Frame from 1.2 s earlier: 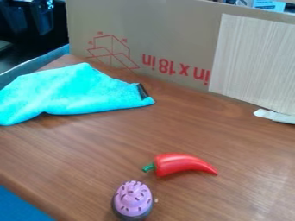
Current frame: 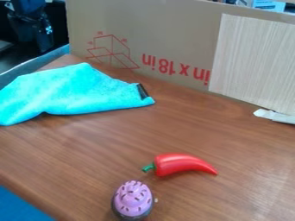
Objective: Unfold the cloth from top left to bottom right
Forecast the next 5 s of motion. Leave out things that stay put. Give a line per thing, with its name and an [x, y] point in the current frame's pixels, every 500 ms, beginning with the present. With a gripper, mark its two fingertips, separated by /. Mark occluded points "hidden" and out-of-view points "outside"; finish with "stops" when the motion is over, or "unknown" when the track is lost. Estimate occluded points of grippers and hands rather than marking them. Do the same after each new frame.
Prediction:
turquoise cloth: [68, 92] [68, 92] [68, 92] [68, 92] [68, 92] [68, 92] [69, 95] [70, 99] [70, 100] [69, 98] [67, 94]
black robot gripper: [25, 43]/[45, 52] [25, 42]/[44, 51] [27, 47]/[47, 56] [34, 53]/[55, 62] [40, 57]/[60, 66] [40, 59]/[60, 68] [43, 65]/[63, 74] [48, 73]/[66, 80] [53, 79]/[67, 83] [57, 76]/[63, 78] [56, 63]/[62, 65]

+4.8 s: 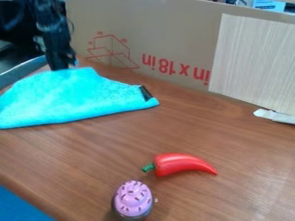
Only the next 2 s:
turquoise cloth: [69, 97] [65, 92] [67, 102] [70, 111] [72, 121]
black robot gripper: [57, 73]/[63, 75] [56, 59]/[62, 60] [59, 89]/[65, 89] [62, 119]/[68, 118] [65, 149]/[72, 147]

